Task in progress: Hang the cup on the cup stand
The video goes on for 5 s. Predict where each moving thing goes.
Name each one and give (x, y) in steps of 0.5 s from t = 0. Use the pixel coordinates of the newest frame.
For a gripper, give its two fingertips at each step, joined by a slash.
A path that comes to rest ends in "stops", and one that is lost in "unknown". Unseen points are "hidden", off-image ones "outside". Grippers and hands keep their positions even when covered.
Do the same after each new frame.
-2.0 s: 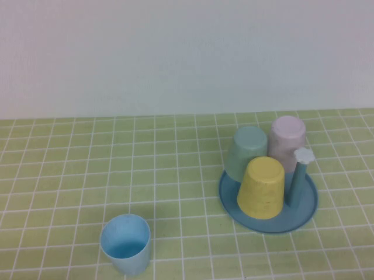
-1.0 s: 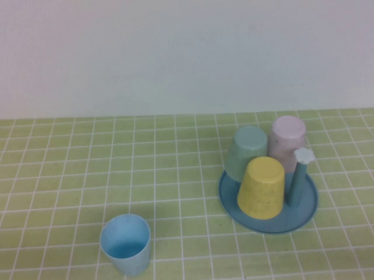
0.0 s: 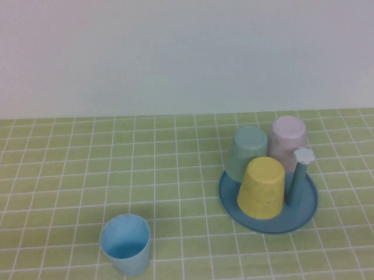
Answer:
light blue cup: (126, 244) (126, 244) (126, 244) (126, 244) (126, 244) (126, 244) (126, 244) (126, 244) (150, 232) (189, 213) (228, 194)
robot's left gripper: outside outside outside outside (66, 242)/(66, 242) (72, 236)/(87, 239) (89, 220)/(105, 223) (105, 227)/(120, 232) (139, 215)/(140, 215) (180, 192)/(181, 192) (206, 175)/(207, 175)
robot's right gripper: outside outside outside outside outside outside outside outside outside (306, 247)/(312, 211) (266, 240)/(273, 196)

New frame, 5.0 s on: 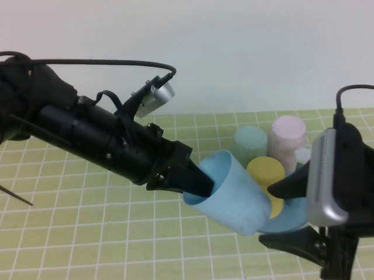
light blue cup: (228, 194) (223, 190) (216, 188) (217, 191) (216, 188) (213, 184) (211, 179) (213, 157) (222, 111) (247, 91) (283, 115)
robot's left gripper: (206, 175)/(207, 175) (206, 173)/(207, 173) (201, 164)/(209, 164) (150, 118)/(159, 125) (176, 154)/(184, 170) (191, 160)/(198, 173) (200, 166)/(201, 168) (196, 162)/(197, 163) (208, 108)/(209, 109) (232, 85)/(233, 85) (281, 118)/(282, 119)
robot's right gripper: (266, 240)/(273, 196) (245, 230)/(253, 192) (242, 226)/(248, 191) (244, 228)/(252, 196) (239, 225)/(249, 195) (235, 220)/(245, 191) (234, 215)/(245, 186) (241, 188)/(265, 152) (309, 100)/(327, 138) (323, 93)/(311, 150) (323, 82)/(309, 140)

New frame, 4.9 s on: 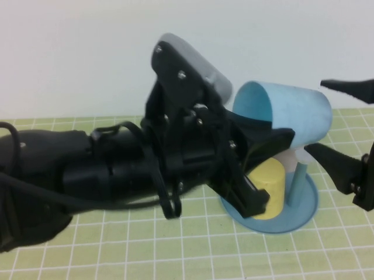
light blue cup: (283, 114) (285, 118) (292, 110) (370, 103) (344, 116) (325, 136) (316, 128) (306, 137) (309, 159) (310, 166) (307, 168)
yellow cup: (262, 188) (262, 188) (262, 188) (262, 188) (262, 188) (262, 188) (262, 188) (262, 188) (264, 187) (270, 188) (271, 188)
robot's left gripper: (279, 117)/(280, 117) (289, 129)/(290, 130) (281, 116)/(288, 121) (200, 188)/(201, 190) (86, 167)/(86, 167) (60, 189)/(60, 189) (62, 207)/(62, 207) (63, 212)/(63, 212) (65, 216)/(65, 216) (65, 219)/(65, 219) (63, 220)/(63, 220)
robot's right gripper: (323, 86)/(310, 144) (313, 90)/(304, 137) (324, 79)/(325, 117) outside (334, 102)/(371, 86) (309, 125)/(342, 108) (291, 144)/(320, 125) (287, 127)/(317, 110) (280, 157)/(307, 141) (283, 149)/(313, 133) (295, 137)/(325, 121)

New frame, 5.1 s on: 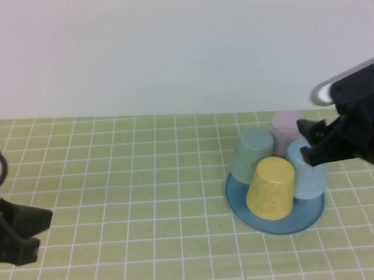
robot's left gripper: (58, 213)/(58, 213) (35, 230)/(35, 230) (38, 257)/(38, 257) (31, 250)/(31, 250) (31, 250)/(31, 250) (32, 250)/(32, 250) (32, 251)/(32, 251) (32, 251)/(32, 251) (32, 251)/(32, 251) (32, 251)/(32, 251) (8, 260)/(8, 260)
robot's right gripper: (301, 126)/(333, 109) outside outside outside outside outside outside outside outside stops

